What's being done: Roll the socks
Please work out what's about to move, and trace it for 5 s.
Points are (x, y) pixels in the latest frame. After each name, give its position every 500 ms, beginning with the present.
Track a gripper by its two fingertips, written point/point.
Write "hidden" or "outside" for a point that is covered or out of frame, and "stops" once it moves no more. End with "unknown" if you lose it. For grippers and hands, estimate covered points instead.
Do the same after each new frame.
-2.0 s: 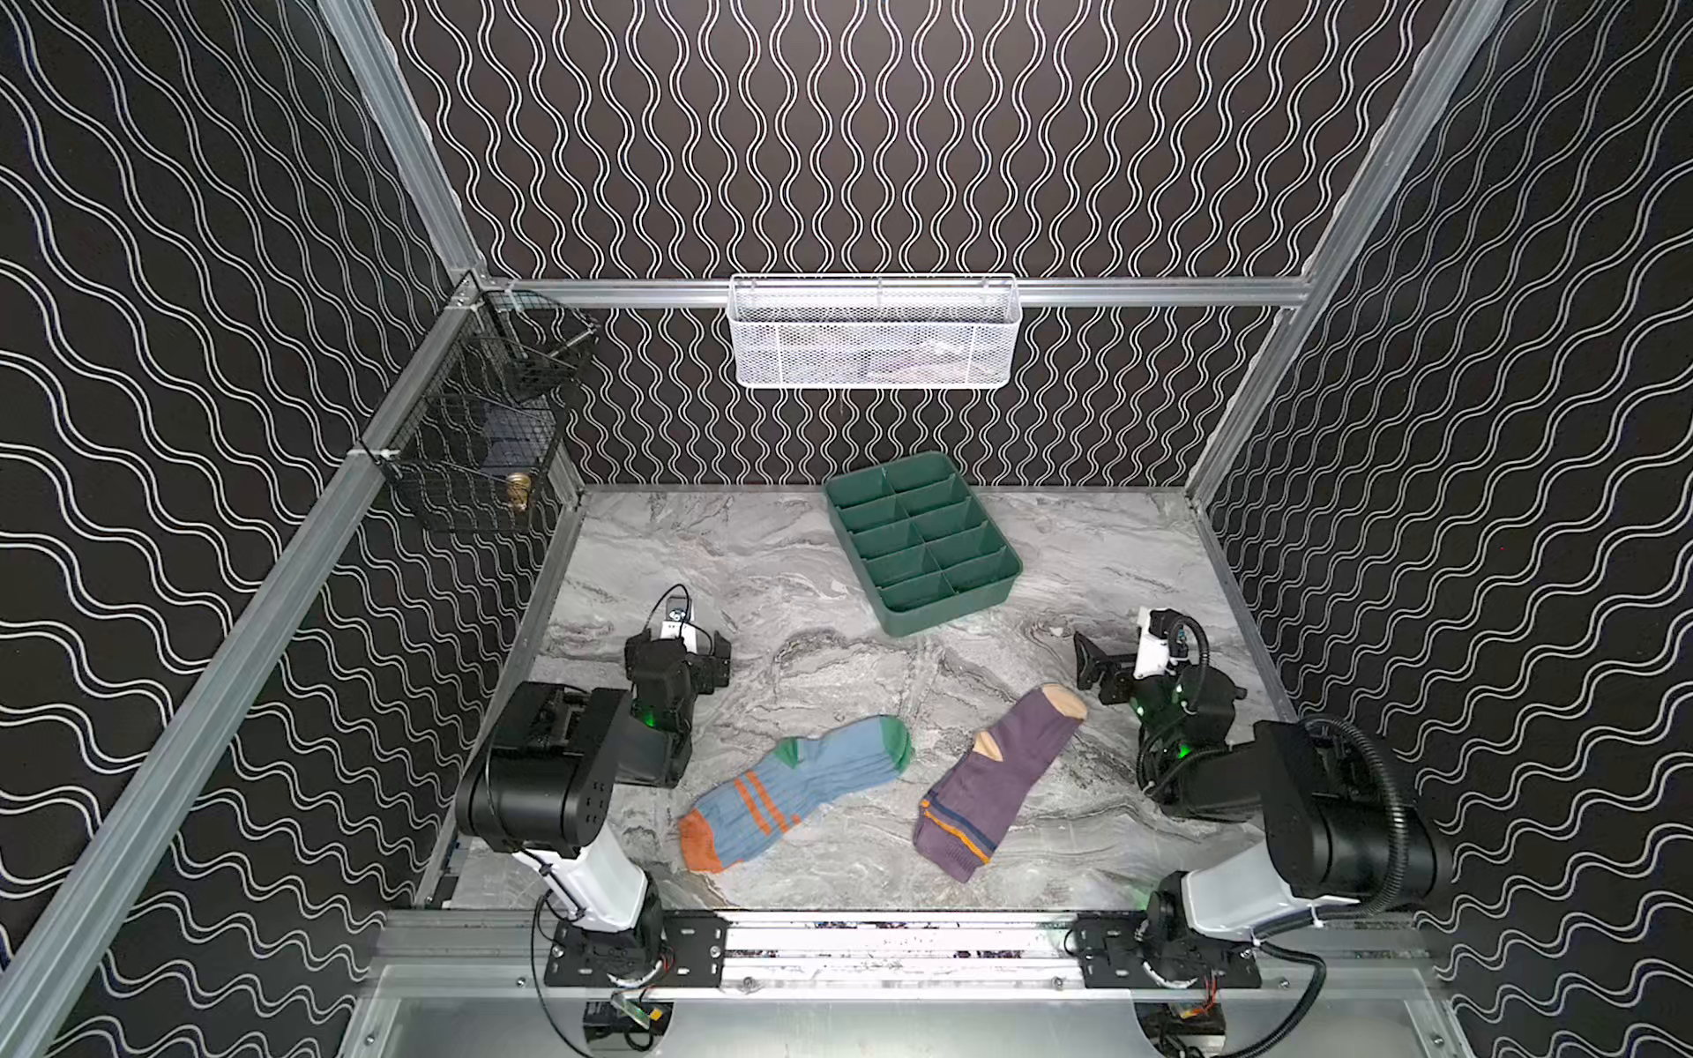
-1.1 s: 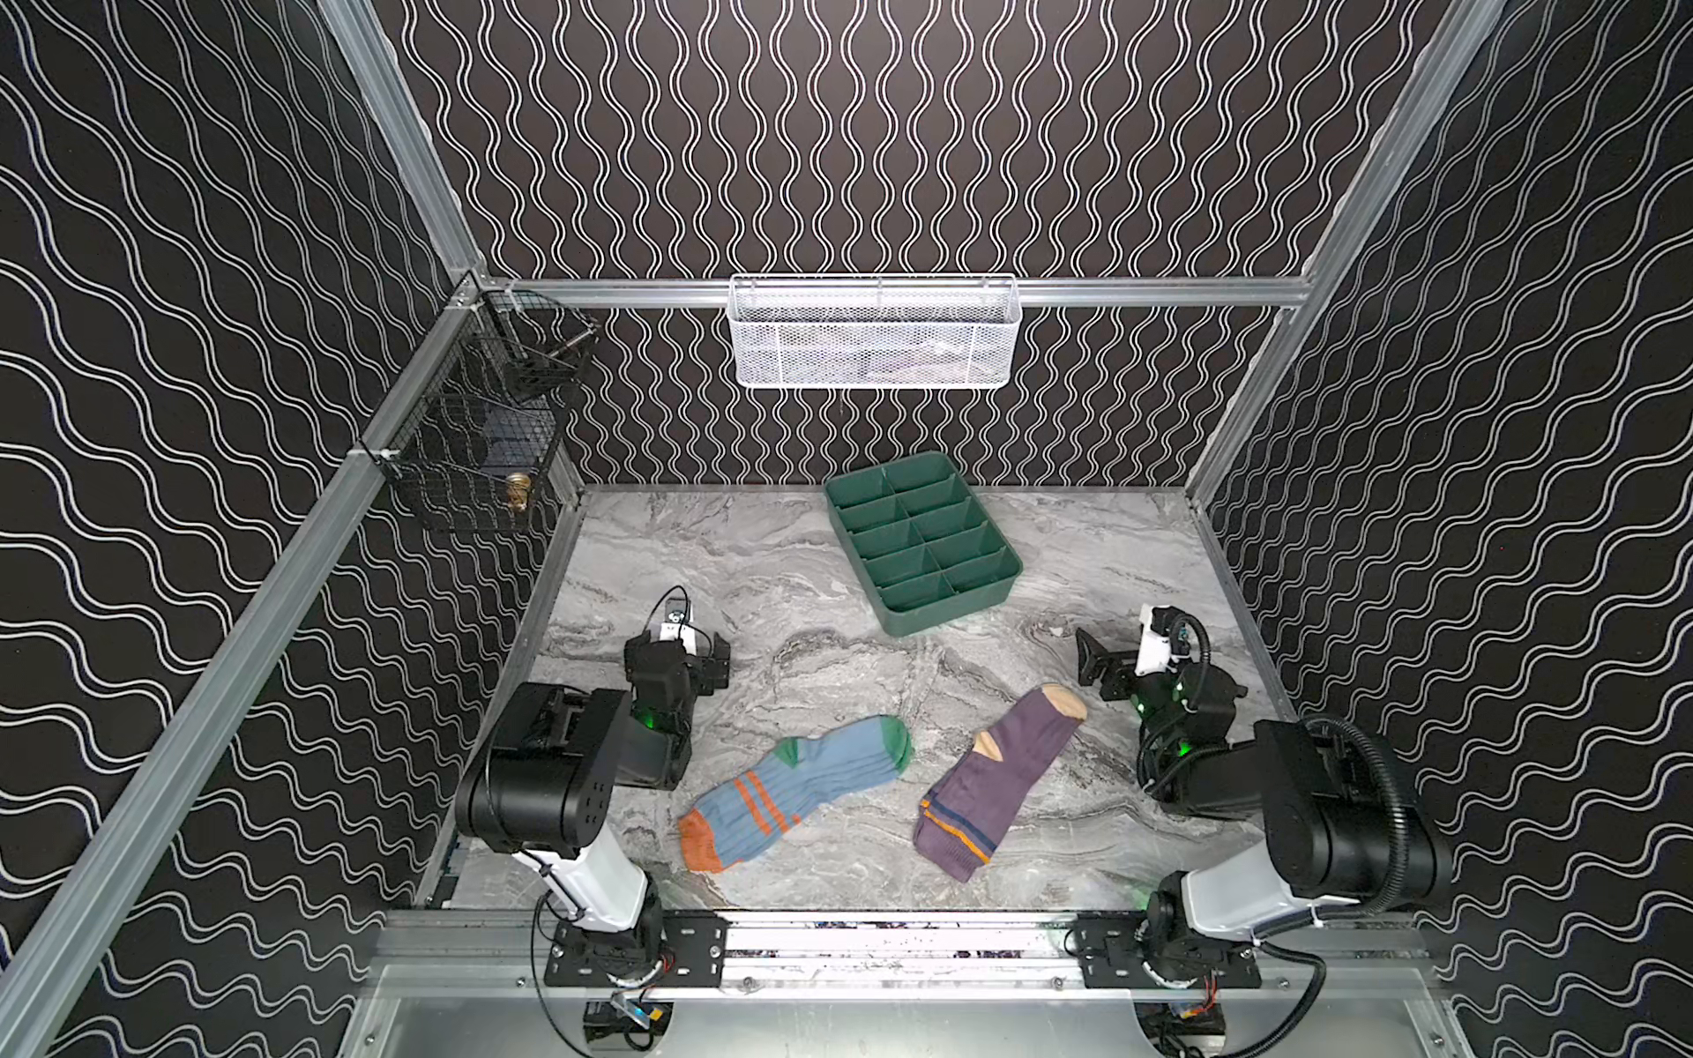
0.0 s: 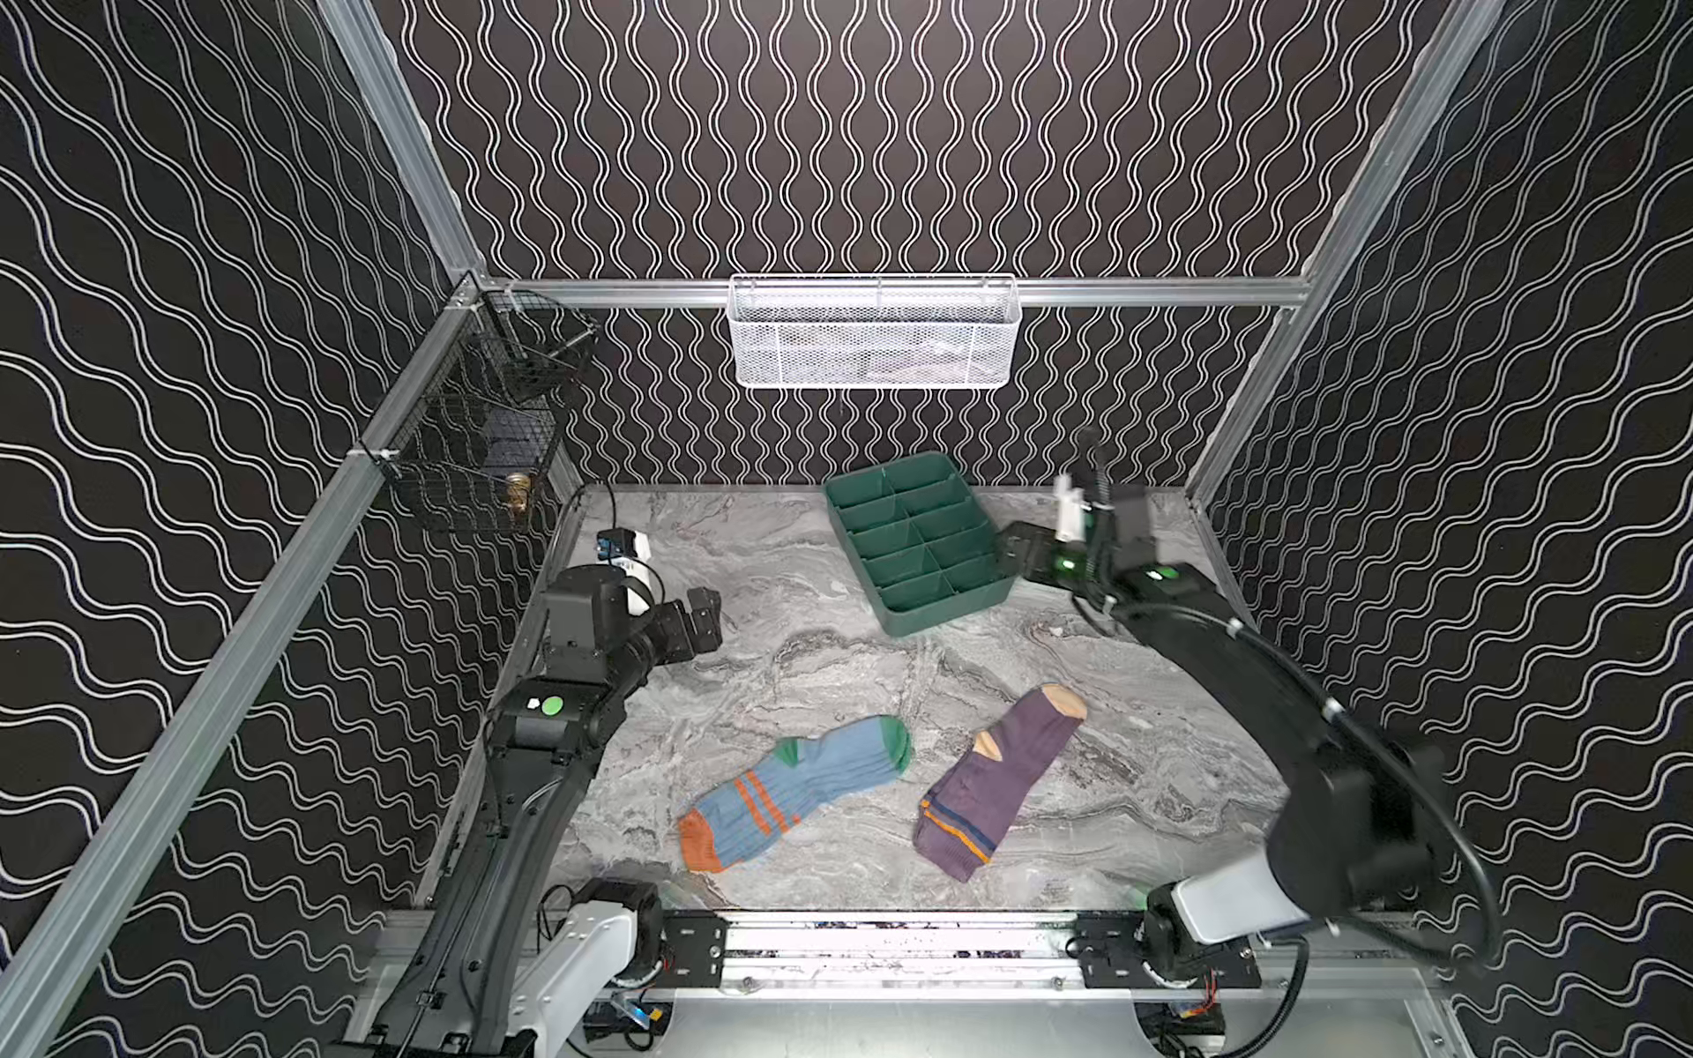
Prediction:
green divided tray: (920, 542) (920, 542) (946, 542) (1033, 553) (1086, 568) (1103, 574) stops
blue sock with orange stripes: (794, 786) (794, 786) (794, 786) (794, 786) (794, 786) (795, 784) (797, 782) (799, 780) (815, 725) stops
robot's left gripper: (647, 610)/(715, 597) (630, 638)/(700, 622) (631, 639)/(701, 623) (633, 642)/(703, 625) stops
robot's right gripper: (988, 540)/(1045, 548) (860, 550)/(900, 534) (873, 569)/(884, 564) (953, 563)/(954, 562) (995, 557)/(1044, 557) (924, 644)/(973, 639) (877, 731)/(910, 727) (892, 719)/(894, 718) (875, 635)/(877, 634) (877, 657)/(924, 606) (842, 800)/(850, 737)

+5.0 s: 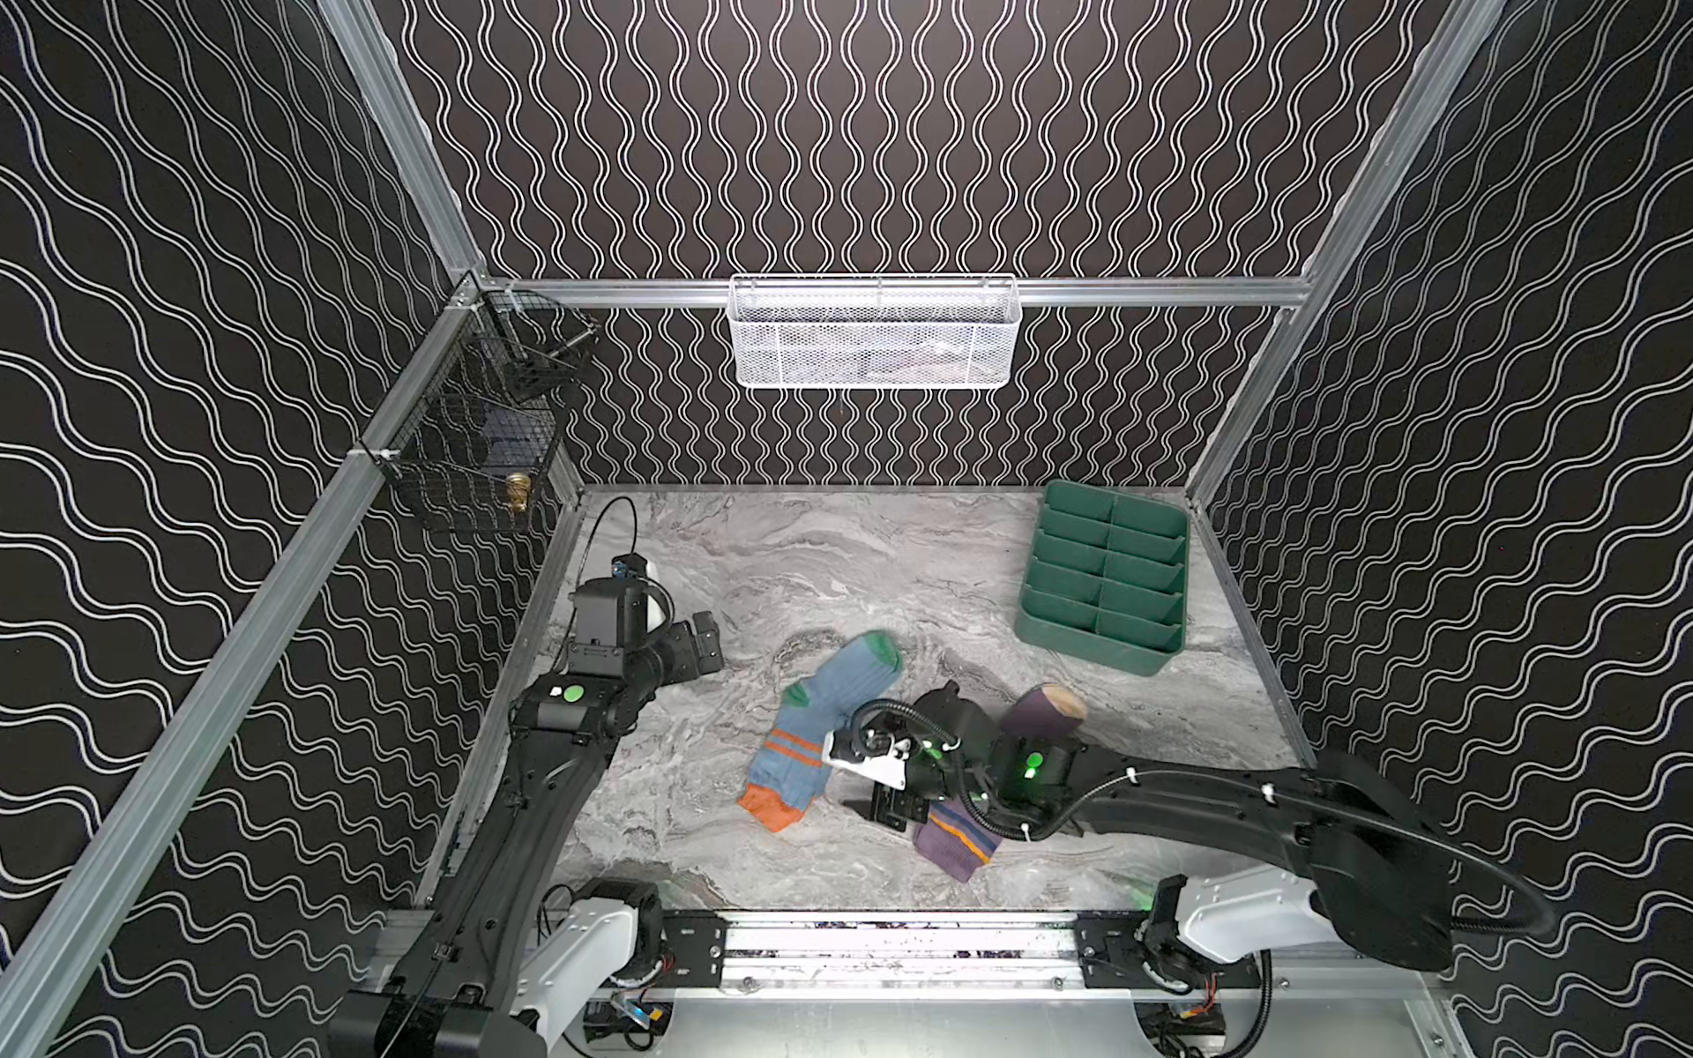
blue sock with orange stripes: (815, 727) (815, 727) (815, 727) (826, 725) (844, 722) (853, 713) (860, 706) stops
robot's left gripper: (646, 643)/(714, 627) (643, 645)/(711, 629) (645, 646)/(713, 630) (654, 644)/(717, 631) (725, 643)/(782, 670) (813, 697)/(830, 758) (829, 778)/(823, 833) (833, 774)/(830, 814) (848, 792)/(848, 794) stops
robot's right gripper: (842, 800)/(850, 737) (799, 820)/(793, 768) (784, 819)/(781, 799) (800, 810)/(800, 808) (832, 815)/(832, 814) (846, 803)/(846, 802) (852, 794)/(852, 793) (853, 794)/(853, 793) (859, 793)/(859, 792) (897, 739)/(904, 712) (916, 741)/(932, 704)

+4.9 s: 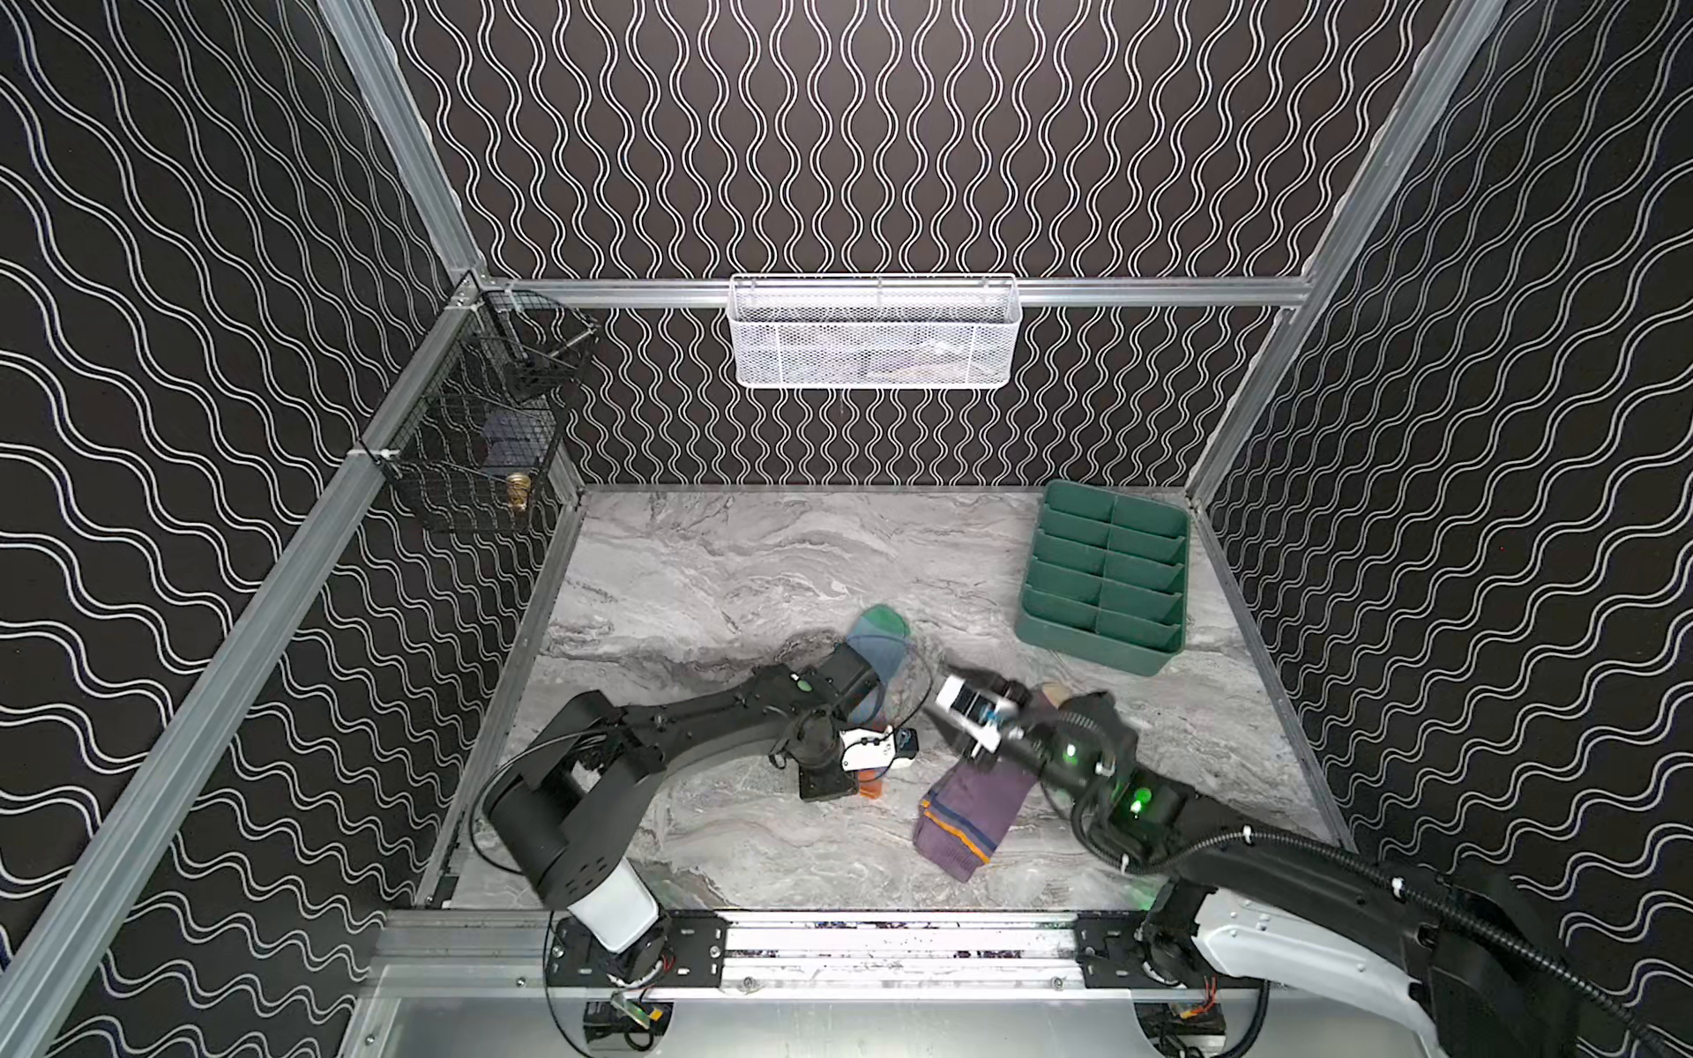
robot's left gripper: (848, 780)/(848, 782) (855, 782)/(856, 785) (855, 782)/(856, 785) (856, 782)/(856, 784) (854, 779)/(854, 781) (843, 744)/(850, 765) (742, 656)/(761, 673) (809, 745)/(813, 779) (832, 755)/(831, 788) (837, 737)/(838, 763) (845, 748)/(845, 750)
robot's right gripper: (920, 703)/(941, 667) (900, 810)/(897, 778) (879, 790)/(876, 756) (873, 790)/(871, 755) (871, 778)/(870, 777) (874, 784)/(874, 783) (861, 766)/(861, 765) stops

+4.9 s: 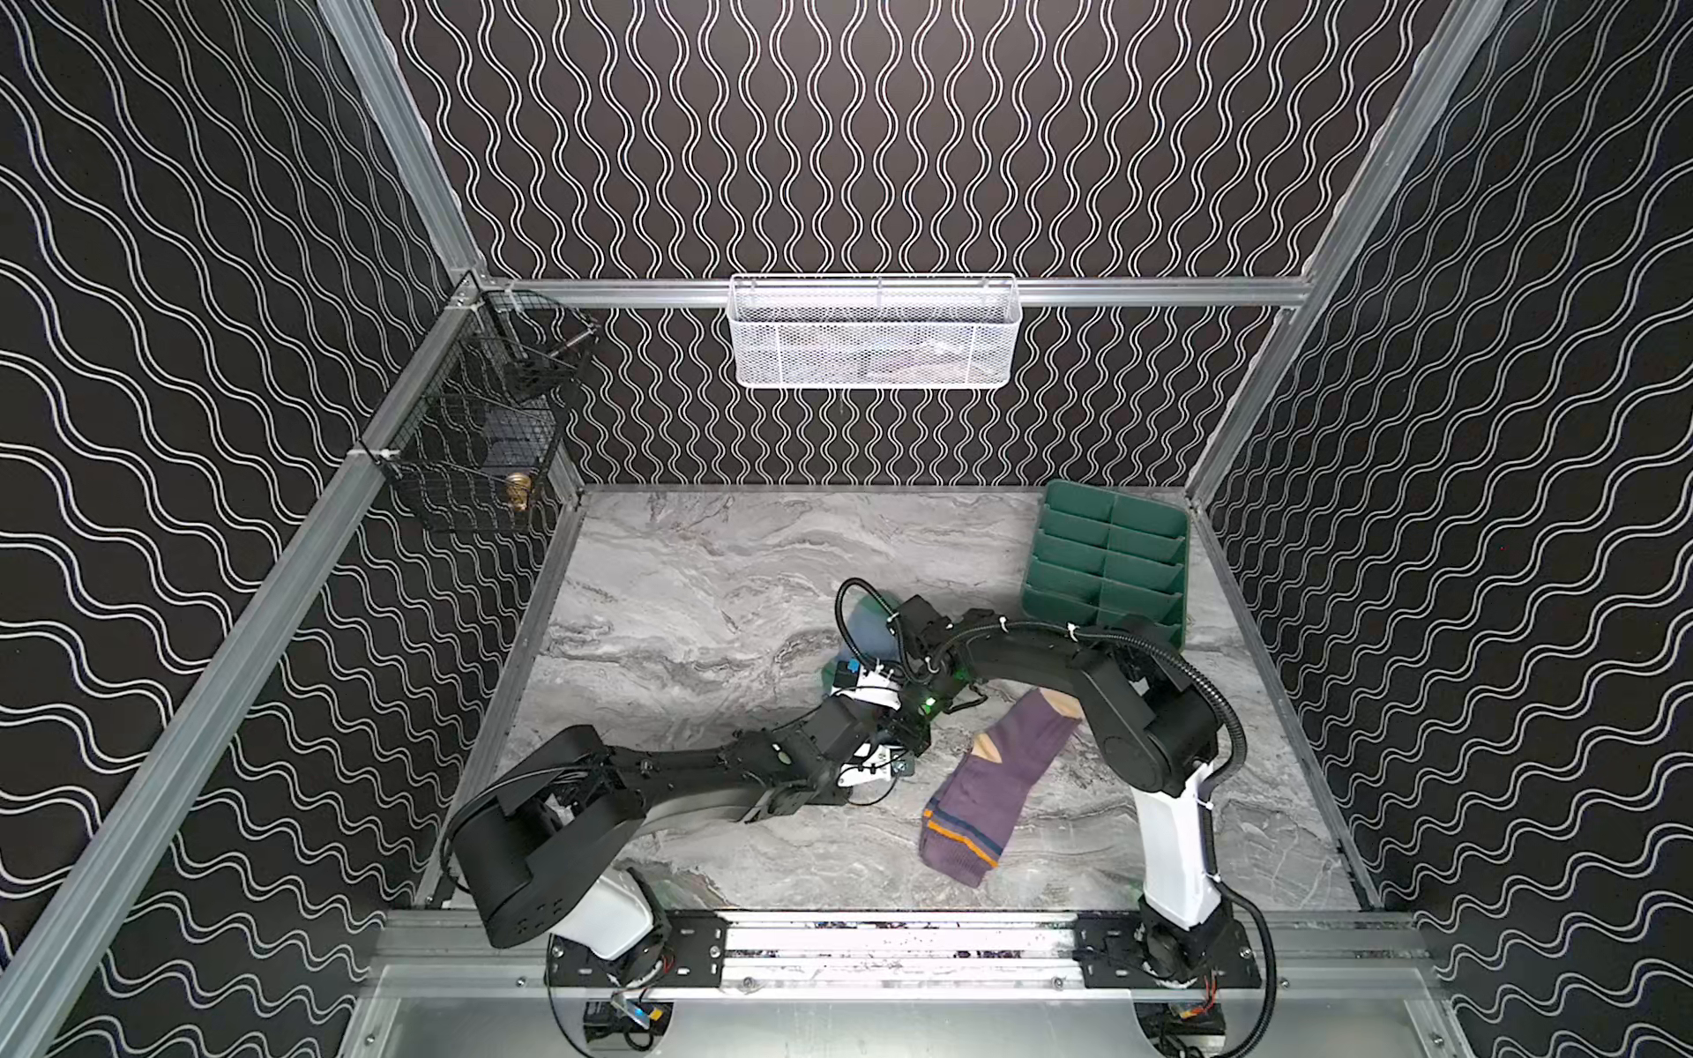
robot's left gripper: (844, 748)/(844, 751) (844, 756)/(844, 759) (849, 750)/(850, 752) (854, 756)/(855, 758) (855, 756)/(855, 758) (855, 756)/(855, 758) (849, 726)/(855, 737) (718, 641)/(742, 661) (824, 732)/(826, 772) (840, 774)/(835, 812) (843, 766)/(841, 772)
robot's right gripper: (863, 755)/(863, 755) (888, 724)/(890, 709) (984, 629)/(1002, 612) (900, 779)/(902, 743) (874, 768)/(870, 736) (864, 749)/(864, 746) (867, 771)/(867, 769) (862, 772)/(862, 770) stops

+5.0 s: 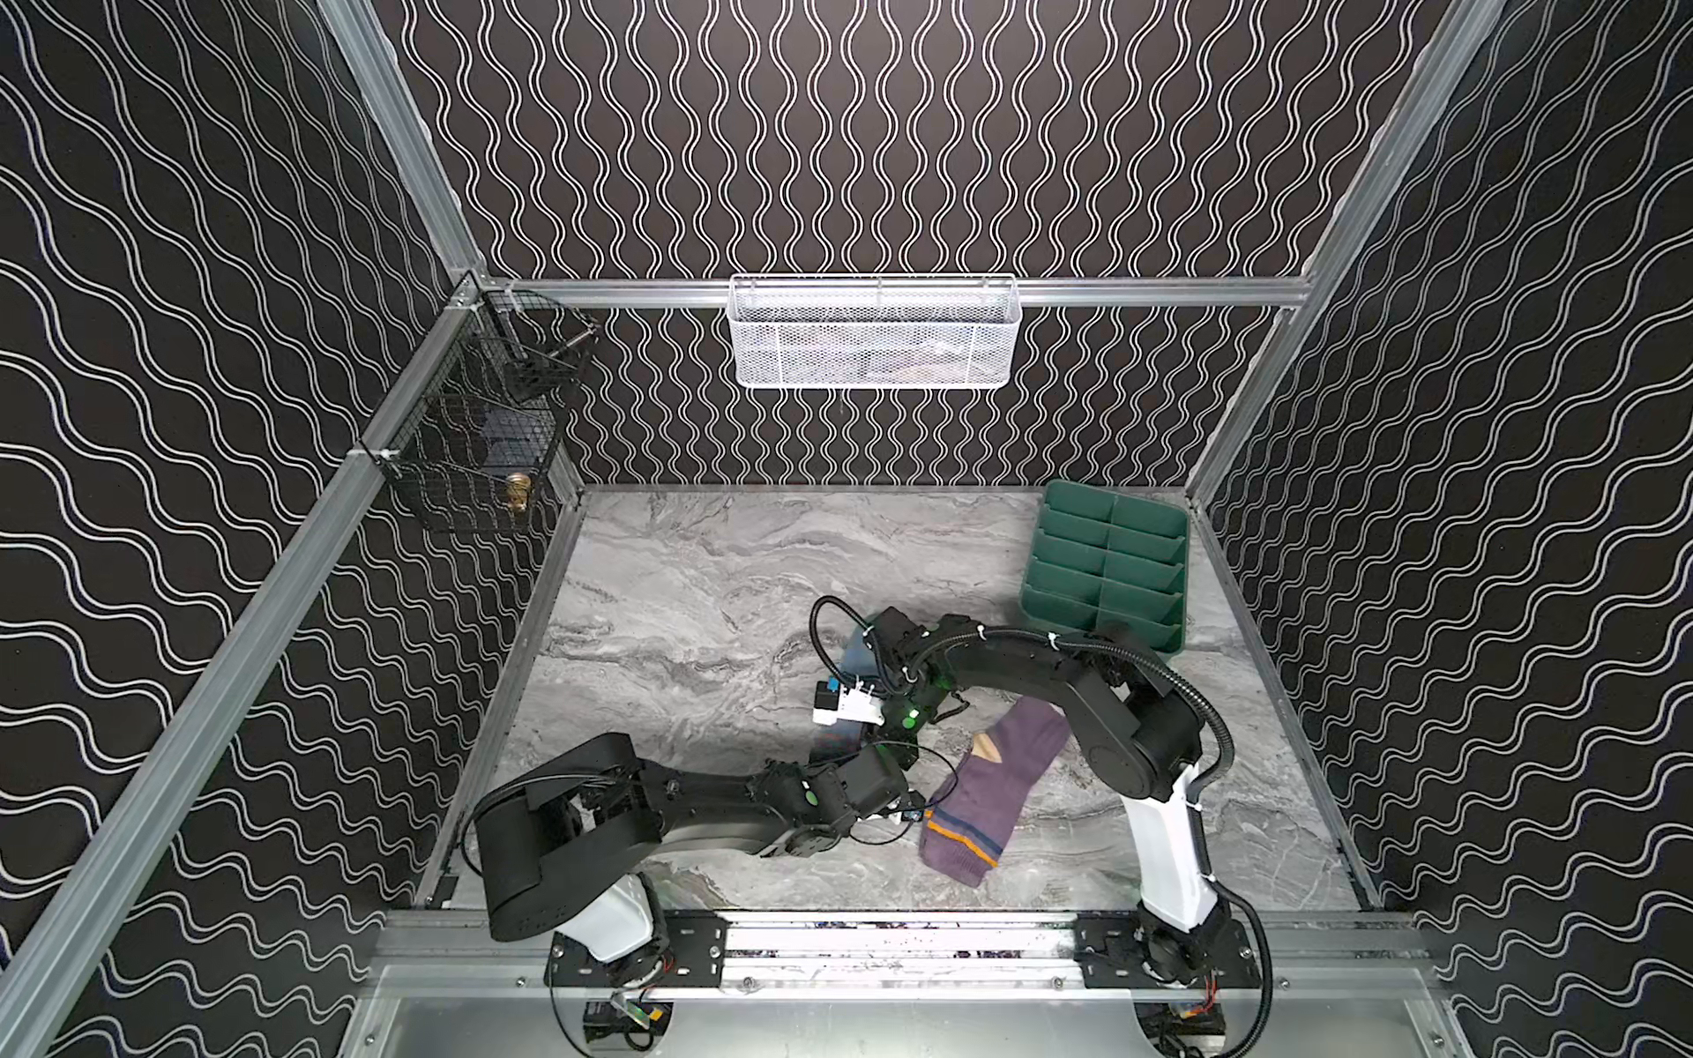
blue sock with orange stripes: (854, 701) (870, 704) (878, 714) (883, 726) (880, 731) (878, 733) (878, 733) (873, 726) stops
robot's left gripper: (843, 766)/(841, 772) (850, 778)/(850, 781) (853, 795)/(853, 799) (868, 806)/(869, 809) (868, 822)/(869, 825) (869, 826)/(869, 829) (868, 821)/(868, 824) (850, 724)/(855, 739) (614, 579)/(655, 593) (789, 636)/(803, 670) (828, 751)/(817, 791)
robot's right gripper: (855, 780)/(855, 778) (876, 775)/(874, 739) (949, 608)/(1001, 558) (1017, 626)/(1075, 572) (945, 844)/(943, 785) (905, 835)/(896, 792) (885, 806)/(885, 806) (889, 805)/(889, 801) (863, 782)/(863, 778) (855, 786)/(855, 784) (854, 791)/(855, 790)

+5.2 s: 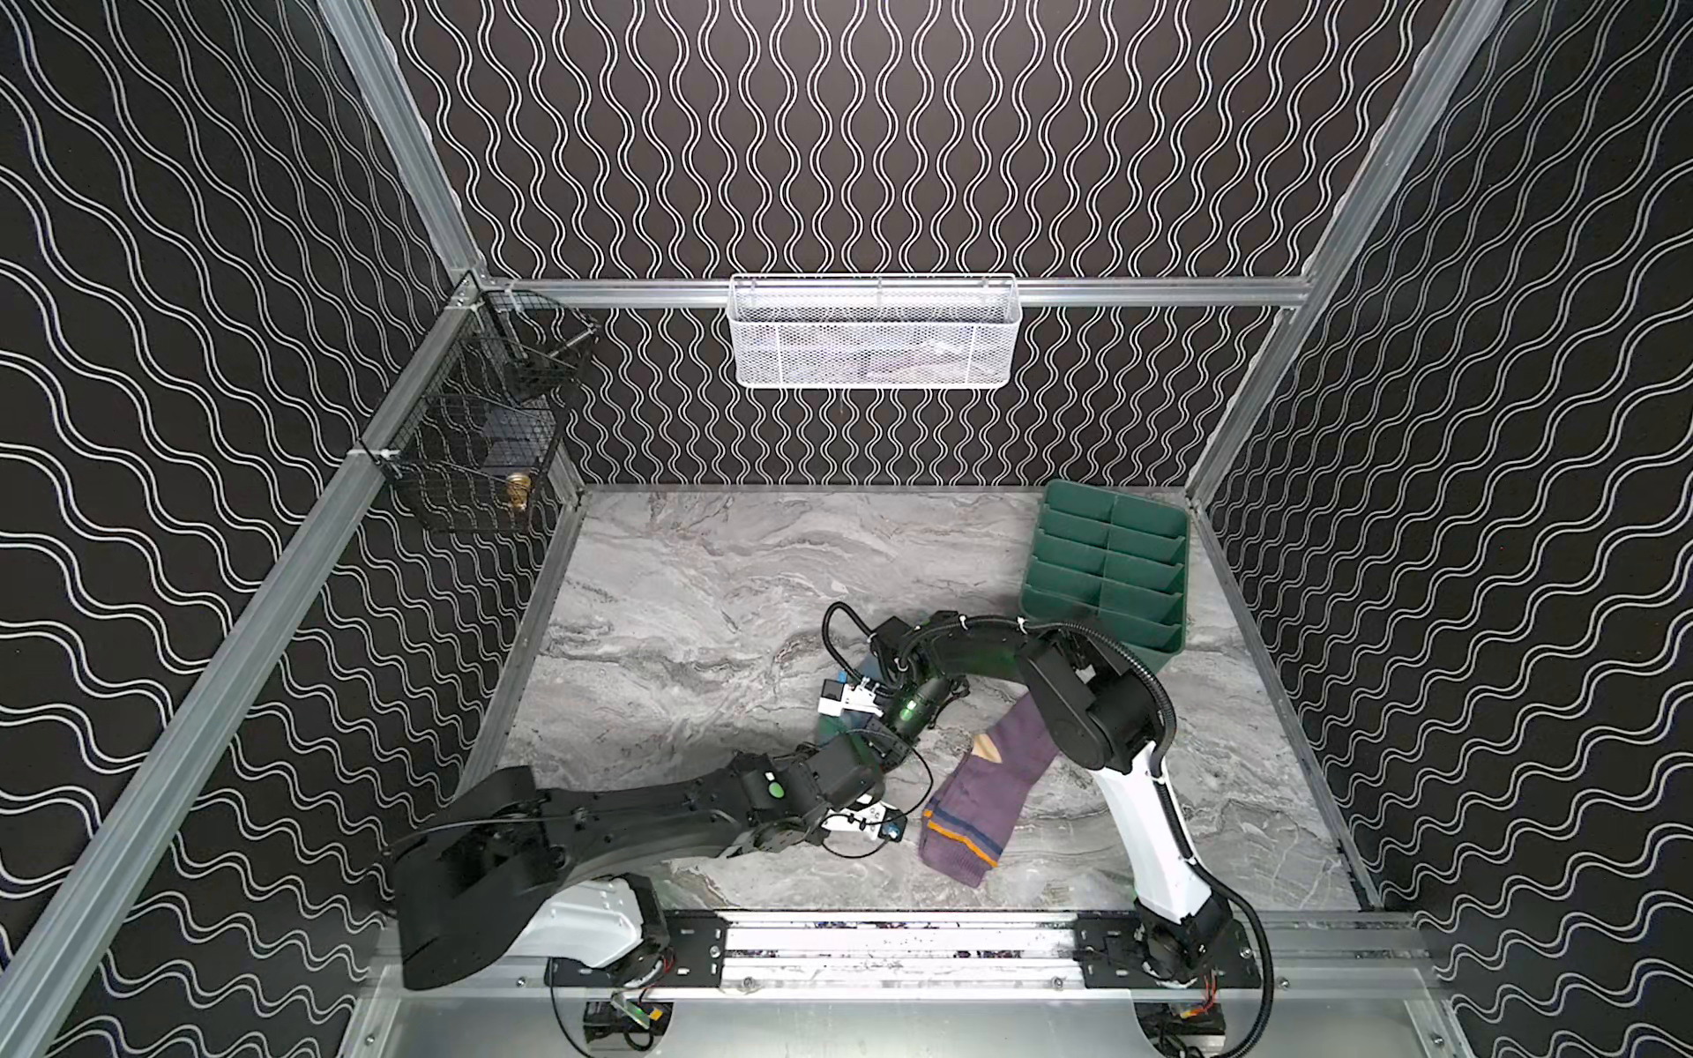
blue sock with orange stripes: (862, 719) (868, 719) (878, 719) (886, 719) (888, 735) (887, 742) stops
purple sock: (997, 783) (997, 783) (997, 783) (997, 783) (997, 783) (997, 783) (999, 781) (1014, 781) (1035, 773) stops
robot's left gripper: (835, 759)/(824, 796) (844, 762)/(842, 769) (858, 780)/(858, 785) (858, 781)/(858, 786) (880, 802)/(881, 805) (879, 818)/(880, 821) (880, 819)/(881, 822) (869, 817)/(871, 819) (858, 817)/(860, 820) stops
robot's right gripper: (855, 790)/(855, 789) (859, 788)/(860, 787) (887, 750)/(896, 729) (983, 590)/(1021, 565) (979, 677)/(1031, 624) (931, 833)/(929, 765) (904, 821)/(901, 765) (912, 825)/(915, 767) (918, 808)/(924, 744) (890, 824)/(885, 765) (877, 813)/(876, 801)

